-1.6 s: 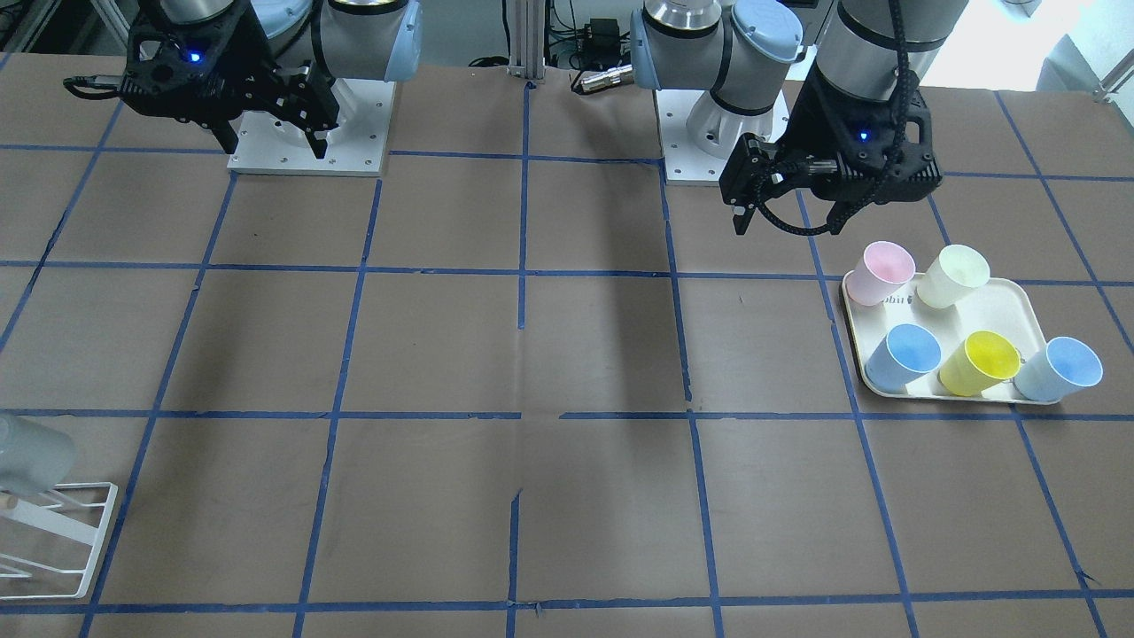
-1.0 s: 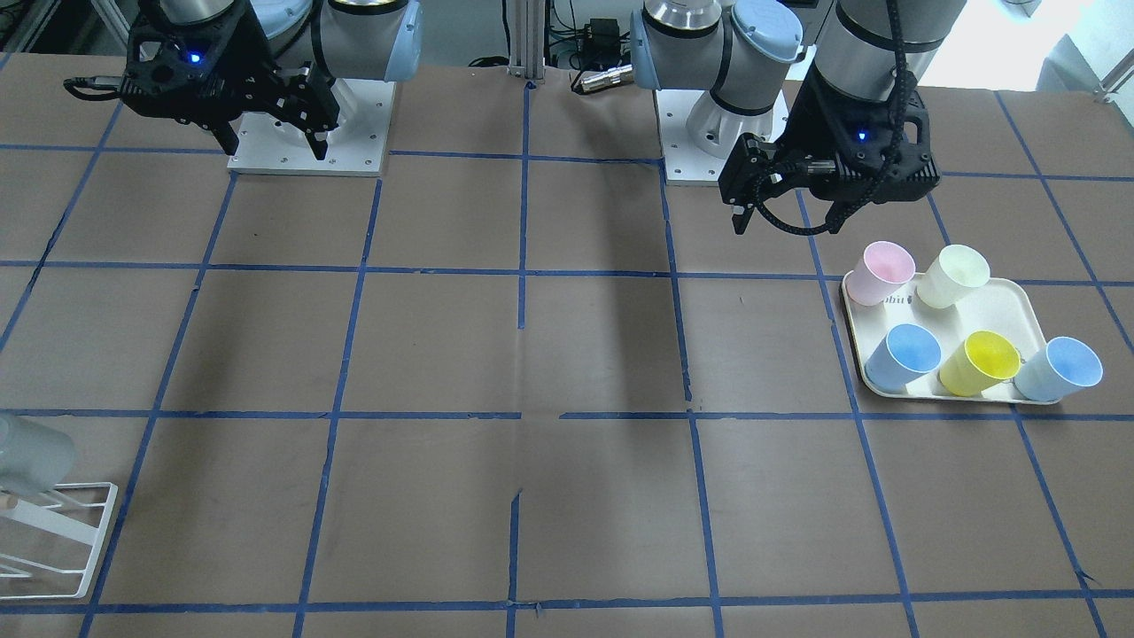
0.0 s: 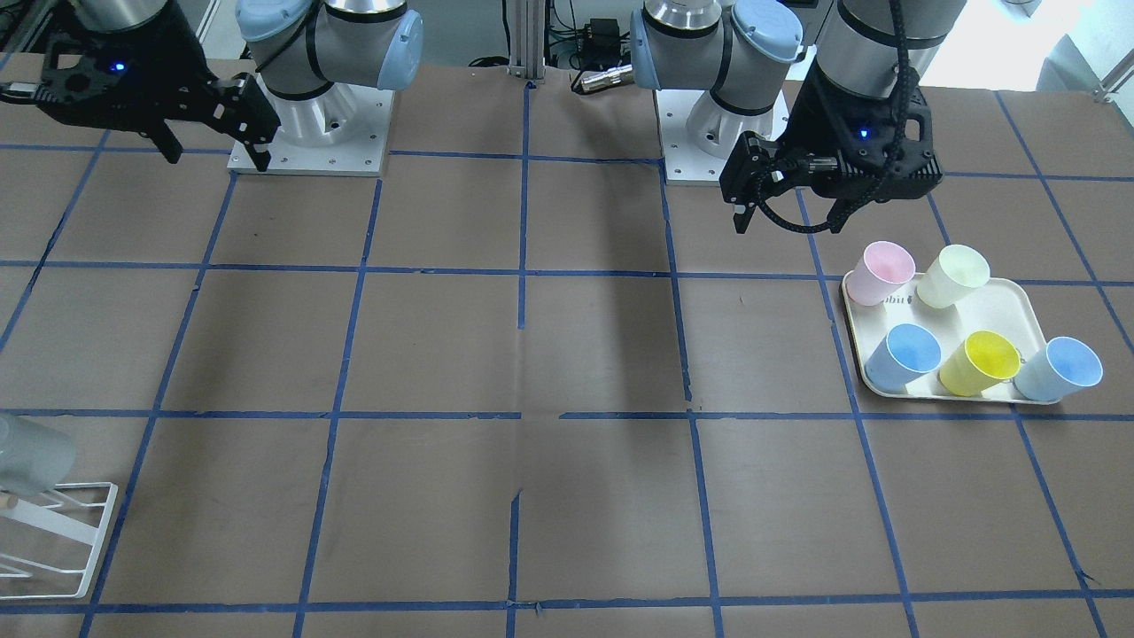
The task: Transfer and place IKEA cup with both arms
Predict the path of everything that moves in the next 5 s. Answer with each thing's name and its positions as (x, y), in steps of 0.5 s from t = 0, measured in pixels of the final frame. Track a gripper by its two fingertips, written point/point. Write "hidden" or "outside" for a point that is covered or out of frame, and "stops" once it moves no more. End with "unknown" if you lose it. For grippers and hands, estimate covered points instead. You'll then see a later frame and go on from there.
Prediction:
robot's right gripper: (262, 165)/(182, 158) (141, 196)/(54, 193) (87, 276)/outside (41, 344)/outside (19, 403)/outside (30, 425)/outside (43, 431)/outside (48, 438)/outside (46, 441)/outside (43, 443)/outside (25, 442)/outside

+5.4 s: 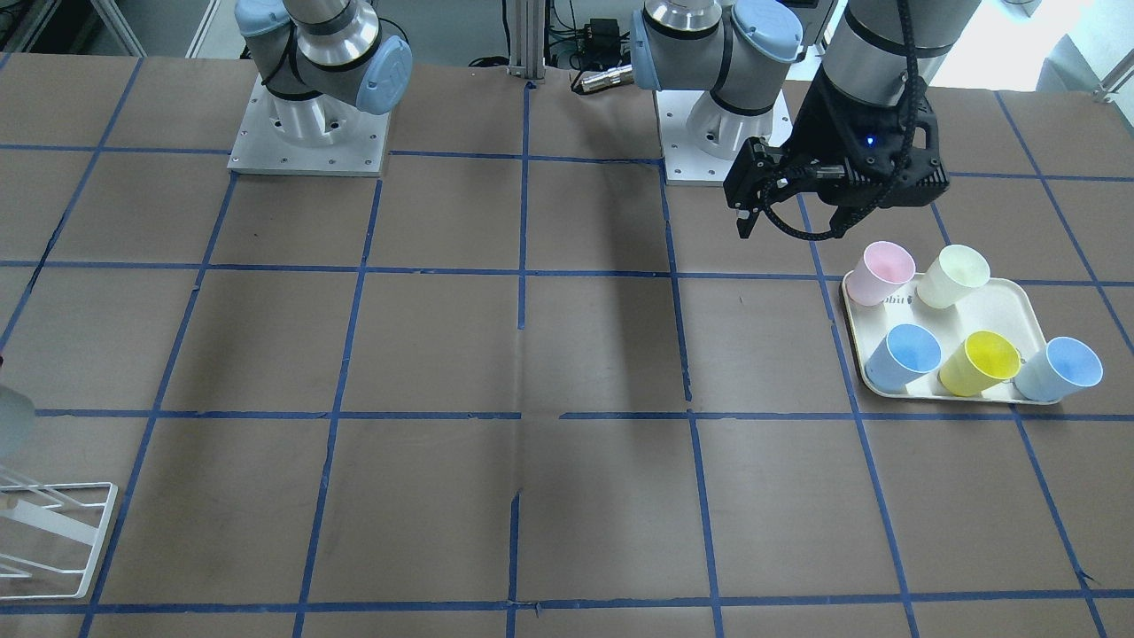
pale grey plastic cup: (4, 418) (32, 363) (113, 317) (310, 287) (425, 237) (540, 188) (560, 173) (565, 165) (569, 158) stops
robot's left gripper: (830, 233)/(745, 233) (831, 233)/(746, 233) (827, 230)/(743, 229) (792, 228)/(719, 212) (779, 217)/(734, 187) (726, 214)/(715, 172) (651, 201)/(641, 154) (638, 201)/(633, 152) (617, 198)/(616, 147) (604, 194)/(604, 147) (598, 192)/(599, 155)
robot's right gripper: outside outside (118, 305)/(51, 309) (344, 276)/(287, 277) (491, 221)/(445, 235) (538, 175)/(513, 195) (543, 157)/(536, 175) (543, 161)/(541, 175) stops

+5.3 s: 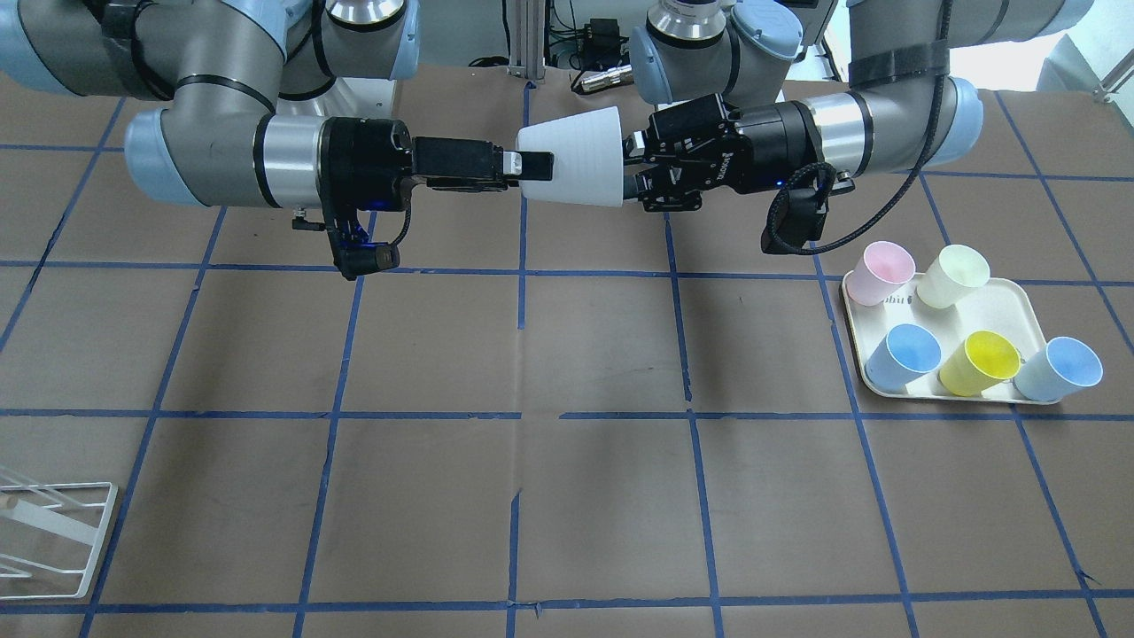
pale grey plastic cup: (572, 158) (572, 152) (571, 147) (584, 149) (617, 163) (740, 202) (864, 228) (991, 220) (1063, 242) (1060, 272) (1044, 288)
robot's left gripper: (595, 191)/(595, 157) (587, 184)/(587, 167) (588, 175)/(588, 172) (591, 170)/(591, 167) (639, 183)/(638, 182) (750, 217)/(748, 215) (892, 238)/(890, 237) (1027, 223)/(1025, 222) (1100, 241)/(1097, 241) (1088, 282)/(1086, 281) (1074, 294)/(1072, 293)
robot's right gripper: (550, 165)/(549, 172) (551, 164)/(550, 171) (551, 167)/(549, 172) (524, 175)/(526, 179) (372, 252)/(394, 246) (325, 263)/(311, 249) (318, 237)/(266, 216) (316, 221)/(237, 208) (309, 199)/(225, 190) (322, 185)/(241, 179) (321, 185)/(240, 177)

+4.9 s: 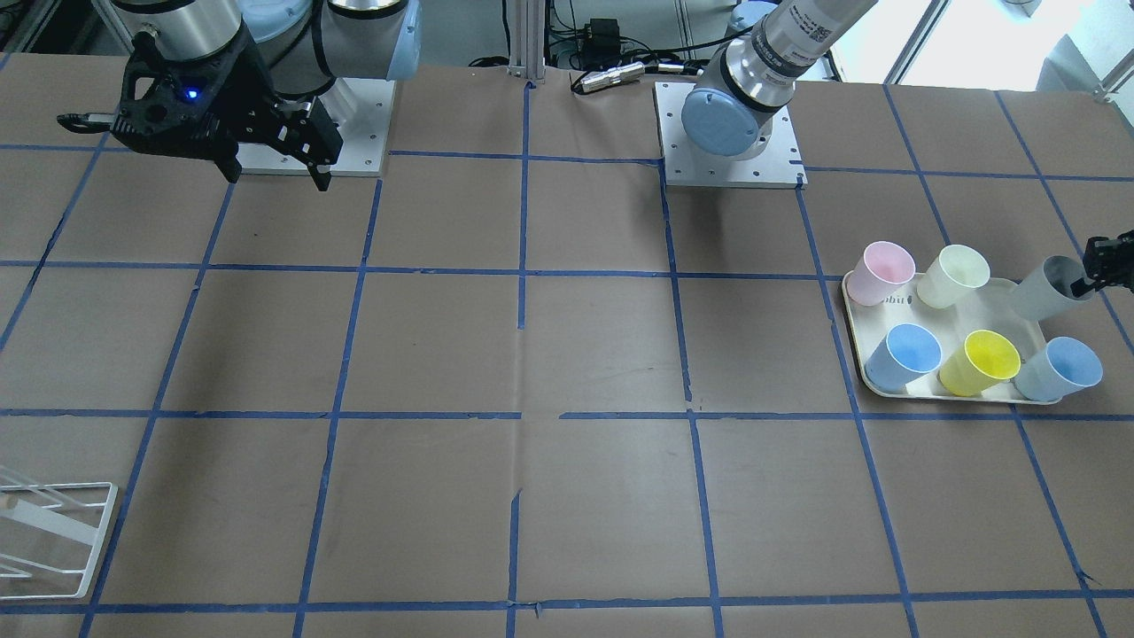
pale grey plastic cup: (1047, 289) (1037, 287) (1027, 284) (1023, 284) stops
robot's left gripper: (1077, 292)/(1075, 292) (1068, 295)/(1067, 295) (1057, 288)/(1055, 288) (1052, 287)/(1050, 287) (1049, 287)/(1047, 287) (1046, 287)/(1043, 286) (1065, 285)/(1035, 276) (1128, 273)/(1073, 258) (1111, 284)/(1038, 271) (902, 268)/(821, 268) (812, 211)/(727, 209)

